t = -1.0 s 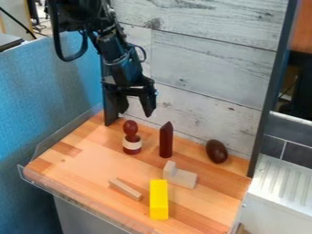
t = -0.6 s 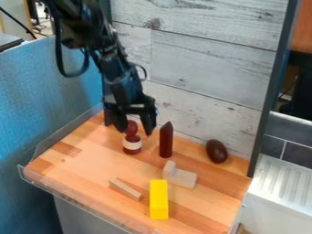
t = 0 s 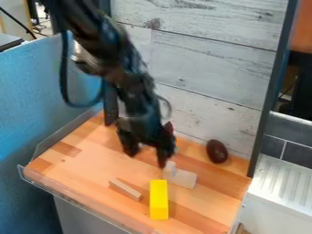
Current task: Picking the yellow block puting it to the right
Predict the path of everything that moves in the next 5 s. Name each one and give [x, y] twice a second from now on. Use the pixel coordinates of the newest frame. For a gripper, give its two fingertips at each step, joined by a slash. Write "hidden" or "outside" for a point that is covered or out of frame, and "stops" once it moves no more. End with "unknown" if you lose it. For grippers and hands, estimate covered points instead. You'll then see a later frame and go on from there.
yellow block: [159, 199] [159, 199] [159, 199] [159, 199] [161, 196] [168, 187] [174, 178] [180, 172] [184, 172] stops
black robot gripper: [131, 156]/[162, 168] [140, 174]/[172, 187] [135, 187]/[169, 194] [133, 194]/[168, 198] [137, 196]/[171, 199] [148, 186]/[178, 189] [160, 176]/[185, 178] [170, 168]/[191, 170] [175, 169]/[195, 171] stops

